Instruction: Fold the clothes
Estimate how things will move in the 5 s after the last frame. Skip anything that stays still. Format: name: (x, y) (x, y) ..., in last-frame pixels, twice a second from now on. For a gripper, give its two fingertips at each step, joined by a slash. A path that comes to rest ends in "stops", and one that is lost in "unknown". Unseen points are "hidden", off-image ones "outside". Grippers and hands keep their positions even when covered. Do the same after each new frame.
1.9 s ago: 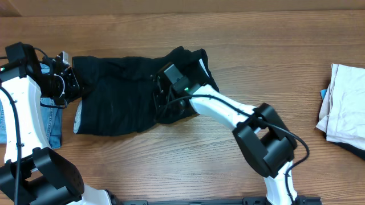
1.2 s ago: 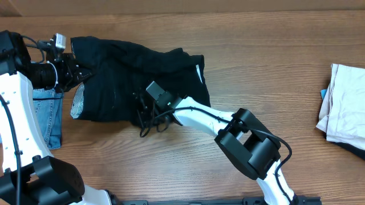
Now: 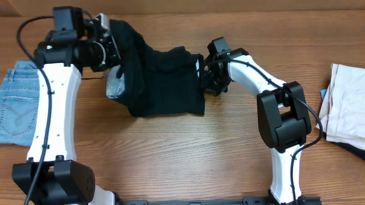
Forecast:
black shorts: (155, 77) (162, 80) (165, 81) (165, 81) (192, 76) (259, 65) (325, 54) hidden hidden hidden (351, 84)
folded off-white garment: (346, 106) (346, 106) (346, 106) (346, 106) (346, 106) (346, 106) (346, 106) (346, 106) (345, 106) (345, 106) (340, 113)
robot's left gripper: (128, 54)/(128, 54) (168, 63)/(184, 60) (114, 68)/(140, 61) (120, 81)/(141, 73) (118, 84)/(138, 76) (119, 87)/(138, 79) (120, 89)/(138, 81) (120, 91)/(138, 83) (120, 94)/(138, 86) stops
robot's right gripper: (200, 91)/(204, 92) (200, 93)/(204, 94) (235, 72)/(248, 75) (201, 82)/(222, 85) (172, 90)/(190, 94) (186, 94)/(186, 95) (308, 33)/(309, 34) outside outside outside (343, 84)/(344, 84)

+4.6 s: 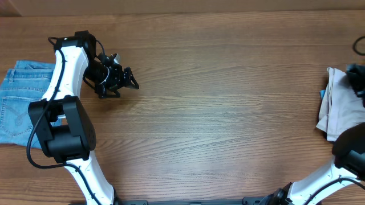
black shorts: hidden (350, 86) (347, 96) (344, 106) (342, 104) (341, 105) (342, 106) (346, 107) (344, 108) stops
folded off-white garment: (344, 106) (341, 114) (341, 121) (341, 131) (341, 132) (341, 133) (341, 133) stops
robot's right gripper: outside (348, 87)/(348, 87) (353, 122)/(353, 123) (353, 124)/(353, 130) outside outside outside outside outside (301, 105)/(305, 111) (304, 116)/(308, 125)

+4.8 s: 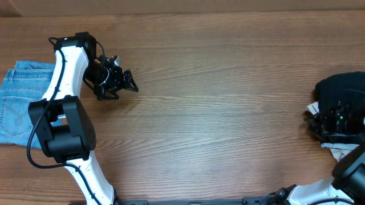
robot's left gripper: (119, 98)/(137, 90) (118, 98)/(135, 91) (105, 85)/(135, 86) (86, 123)/(122, 122) (86, 152)/(121, 150) (86, 152)/(122, 150) (86, 152)/(122, 150) (86, 152)/(122, 150) (84, 152)/(120, 149) (85, 124)/(119, 122) (93, 121)/(124, 120)
robot's right gripper: (306, 120)/(310, 128) (283, 72)/(297, 78) (262, 58)/(291, 62) (283, 109)/(315, 115) (278, 126)/(310, 132) (256, 120)/(287, 112) (249, 120)/(277, 112) stops

